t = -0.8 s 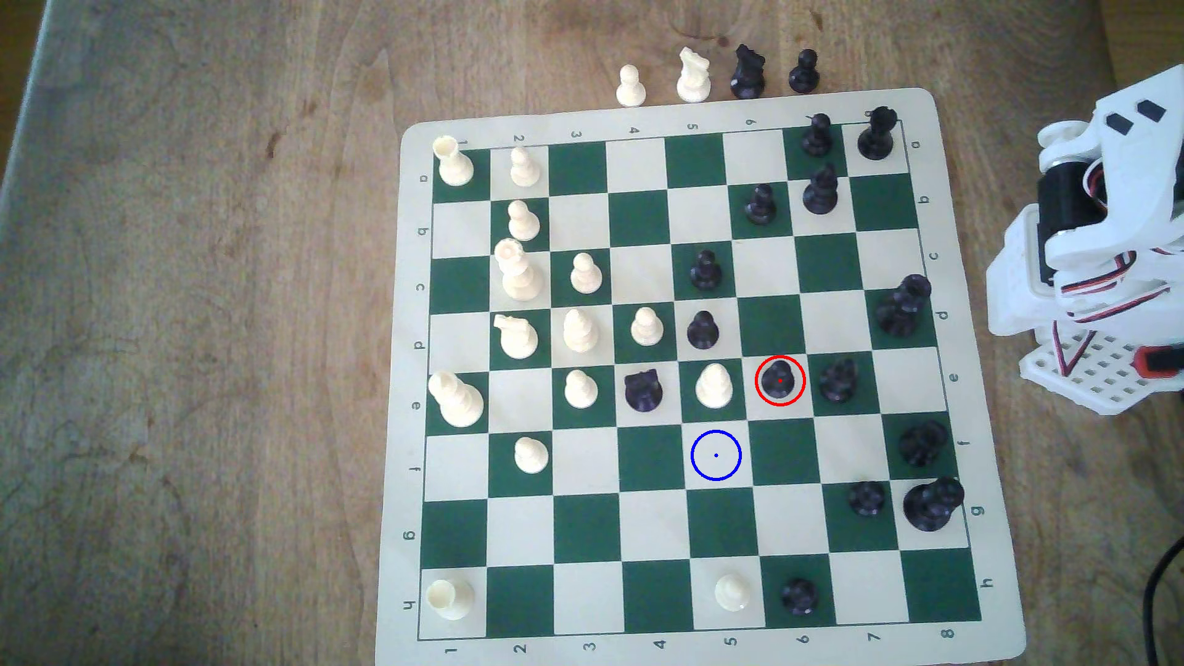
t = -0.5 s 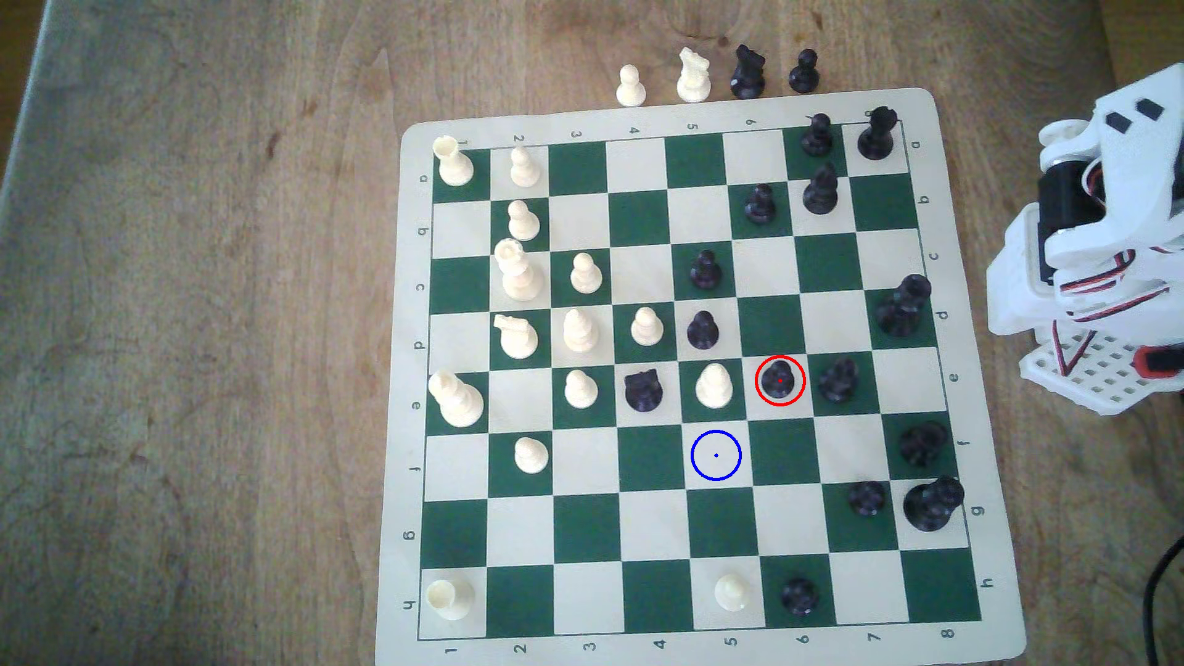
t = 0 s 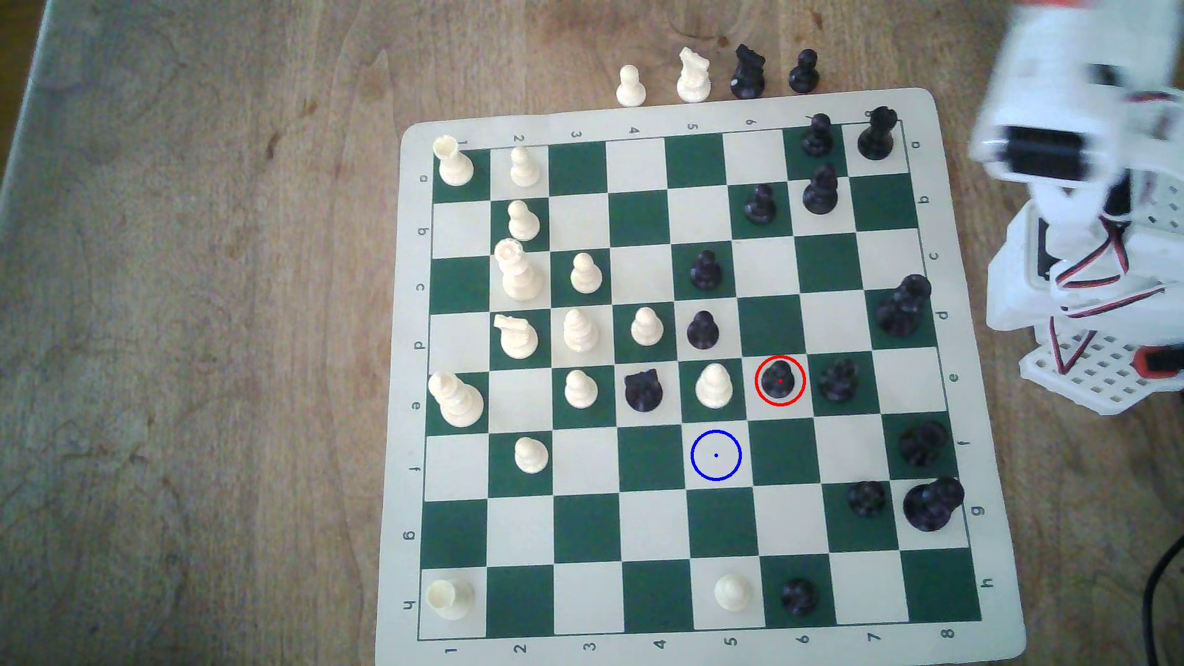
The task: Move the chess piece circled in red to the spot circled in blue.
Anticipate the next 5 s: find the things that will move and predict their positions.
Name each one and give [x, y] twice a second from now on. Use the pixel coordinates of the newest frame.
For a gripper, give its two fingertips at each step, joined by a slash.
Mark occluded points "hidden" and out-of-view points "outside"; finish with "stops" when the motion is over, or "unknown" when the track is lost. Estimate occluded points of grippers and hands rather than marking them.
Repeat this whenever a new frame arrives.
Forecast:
gripper: outside [757, 126]/[757, 126] [807, 299]/[806, 292] [809, 351]/[804, 318] [787, 359]/[783, 322] [773, 361]/[769, 325] [780, 371]/[772, 335] [773, 379]/[765, 344] [777, 385]/[772, 361] [784, 384]/[781, 371] [789, 386]/[785, 374]

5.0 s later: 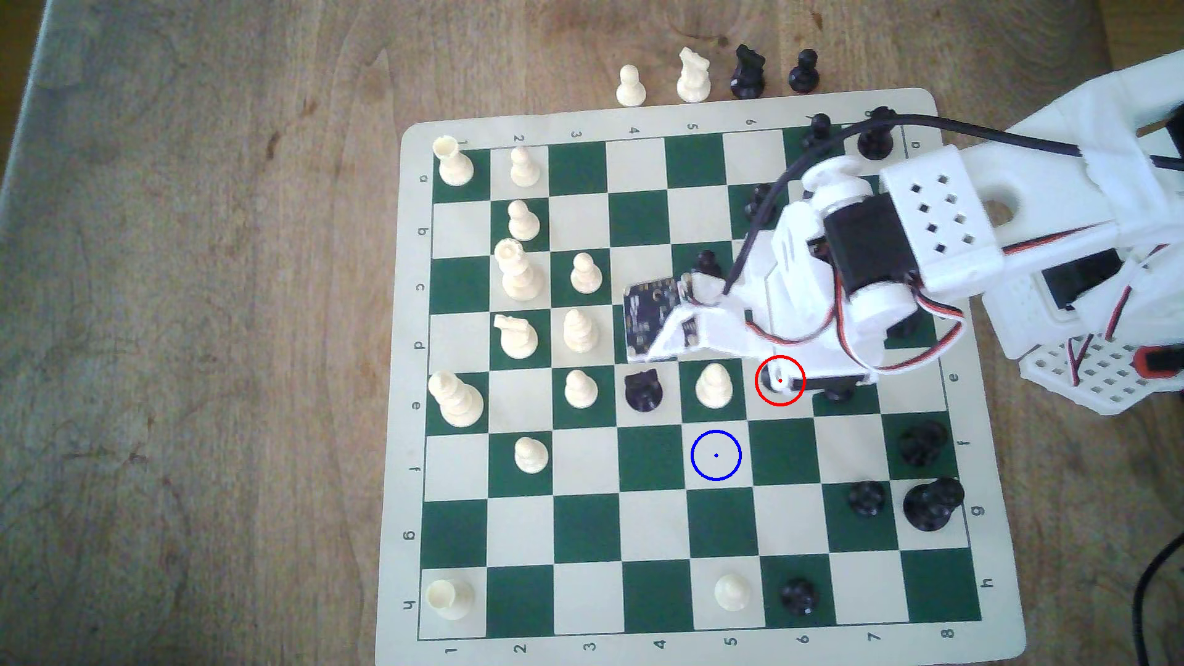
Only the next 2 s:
black pawn: [779, 376] [738, 414] hidden hidden hidden
gripper: [789, 386]/[785, 374] [755, 423]/[751, 411] [733, 447]/[728, 435] [725, 466]/[720, 455] [732, 464]/[727, 452]

